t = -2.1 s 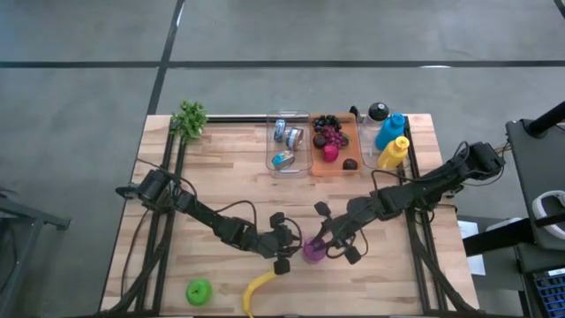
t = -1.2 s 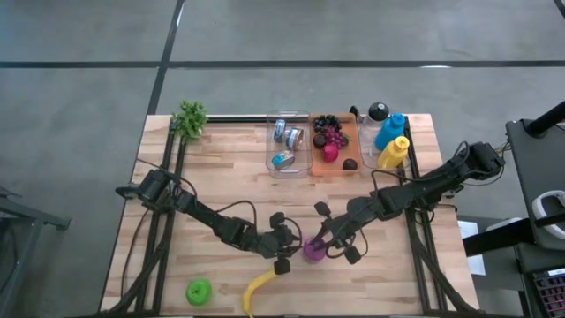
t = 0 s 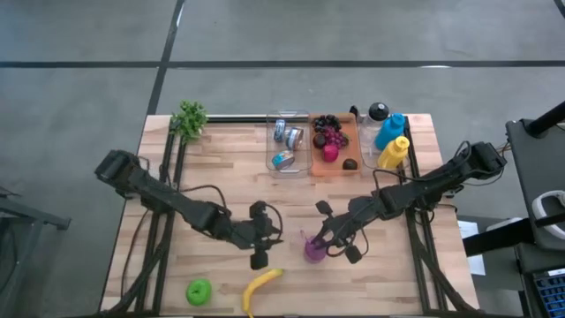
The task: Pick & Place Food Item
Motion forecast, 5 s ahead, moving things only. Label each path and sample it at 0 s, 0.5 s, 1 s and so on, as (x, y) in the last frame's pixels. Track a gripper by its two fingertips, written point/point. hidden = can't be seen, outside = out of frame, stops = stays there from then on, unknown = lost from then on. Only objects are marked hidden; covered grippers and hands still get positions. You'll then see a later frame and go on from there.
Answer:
purple bottle: (315, 249) (318, 244) (328, 214) (350, 174) (371, 147) (375, 145) (376, 148) (376, 150) (376, 152) stops
robot's left gripper: (283, 233)/(284, 241) (276, 225)/(276, 233) (275, 225)/(276, 233) (275, 225)/(275, 233) (276, 225)/(276, 233) (276, 225)/(276, 233) (276, 225)/(276, 233) (276, 225)/(276, 233) (276, 225)/(276, 233) (276, 225)/(276, 233) (263, 236)/(262, 245)
robot's right gripper: (314, 248)/(312, 245) (315, 242)/(314, 238) (326, 210)/(326, 207) (361, 149)/(363, 146) (384, 125)/(387, 124) (386, 123)/(390, 122) (384, 127)/(388, 127) (381, 134)/(384, 133) (379, 137)/(383, 136) (375, 137)/(385, 135) (353, 154)/(361, 146)

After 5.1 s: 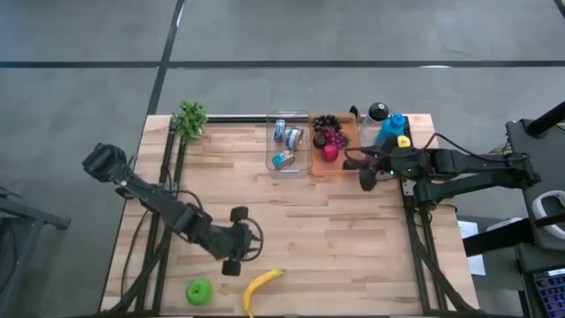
yellow banana: (257, 286) (257, 286) (261, 282) (267, 273) (283, 241) stops
robot's left gripper: (260, 240)/(259, 248) (256, 263)/(255, 271) (258, 284)/(255, 291) (269, 268)/(266, 274) (289, 232)/(286, 239) (295, 225)/(293, 232) (283, 237)/(281, 245) (270, 241)/(268, 249) stops
robot's right gripper: (351, 159)/(358, 150) (343, 193)/(345, 181) (338, 204)/(339, 192) (338, 204)/(339, 192) (338, 204)/(339, 192) (338, 205)/(338, 193) (325, 228)/(323, 214) (302, 234)/(301, 220) (293, 238)/(292, 226) (293, 237)/(292, 225) (293, 233)/(293, 230)

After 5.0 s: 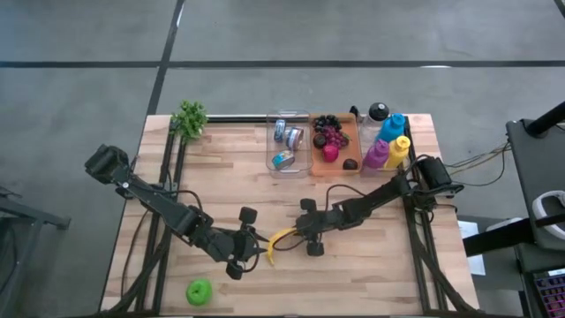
yellow banana: (281, 239) (287, 213) (307, 168) (318, 144) (329, 128) (335, 119) (333, 122) (331, 125) (333, 124) (338, 124) (338, 125)
robot's right gripper: (293, 233)/(293, 230) (297, 217)/(297, 214) (323, 170)/(325, 167) (330, 155)/(332, 152) (344, 141)/(347, 139) (343, 135)/(346, 135) (340, 139)/(343, 139) (340, 141)/(343, 141) (342, 142)/(345, 141) stops

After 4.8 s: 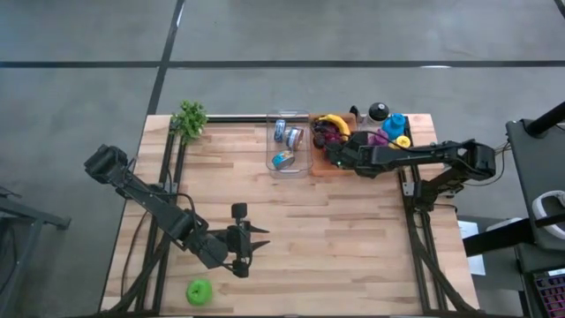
yellow banana: (338, 125) (339, 125) (342, 136) (343, 142) (343, 147) (344, 153) stops
green apple: (199, 292) (199, 292) (199, 292) (199, 292) (199, 292) (199, 292) (199, 292) (199, 292) (205, 290) (216, 288) (227, 285)
robot's left gripper: (269, 232)/(270, 241) (269, 232)/(270, 241) (269, 232)/(270, 241) (269, 232)/(270, 241) (267, 235)/(267, 244) (251, 254)/(250, 263) (214, 292)/(213, 301) (179, 301)/(181, 309) (181, 299)/(183, 306) (194, 288)/(195, 295) (211, 283)/(212, 290)
robot's right gripper: (345, 143)/(348, 143) (345, 143)/(349, 143) (342, 143)/(351, 144) (338, 148)/(347, 146) (335, 156)/(342, 153) (334, 165)/(340, 162) (334, 176)/(338, 173) (335, 180)/(338, 178) stops

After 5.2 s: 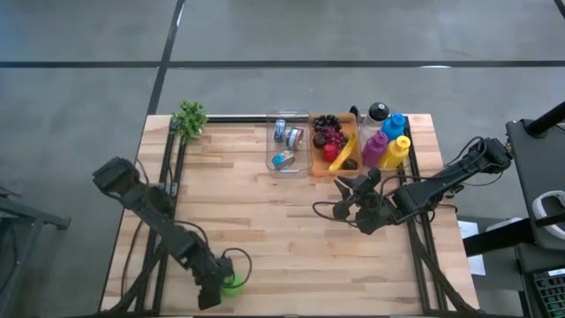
green apple: (231, 284) (251, 279) (266, 274) (271, 273) (272, 273) (280, 273) (292, 274) (304, 273) stops
robot's left gripper: (212, 292)/(213, 298) (236, 282)/(236, 289) (257, 259)/(258, 266) (266, 253)/(266, 260) (252, 260)/(252, 267) (265, 273)/(264, 280) (285, 267)/(284, 274) (284, 256)/(283, 263) (275, 245)/(275, 253) stops
robot's right gripper: (335, 180)/(337, 178) (335, 180)/(337, 178) (334, 180)/(337, 178) (335, 180)/(337, 178) (334, 180)/(337, 178) (335, 180)/(337, 178) (331, 190)/(332, 188) (326, 220)/(327, 218) (326, 247)/(325, 243) (321, 261)/(318, 252) (309, 280)/(304, 272)

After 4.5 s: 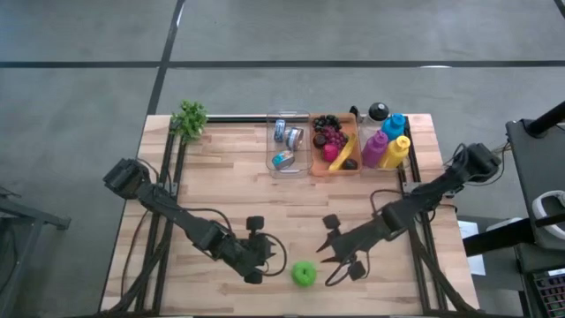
green apple: (304, 273) (304, 273) (304, 273) (304, 273) (304, 274) (304, 276) (304, 276) (304, 277) (305, 279) (304, 278) (306, 260)
robot's right gripper: (321, 261)/(318, 252) (309, 280)/(304, 272) (304, 276)/(301, 271) (304, 274)/(301, 270) (305, 275)/(302, 269) (305, 276)/(303, 272) (305, 276)/(303, 272) stops

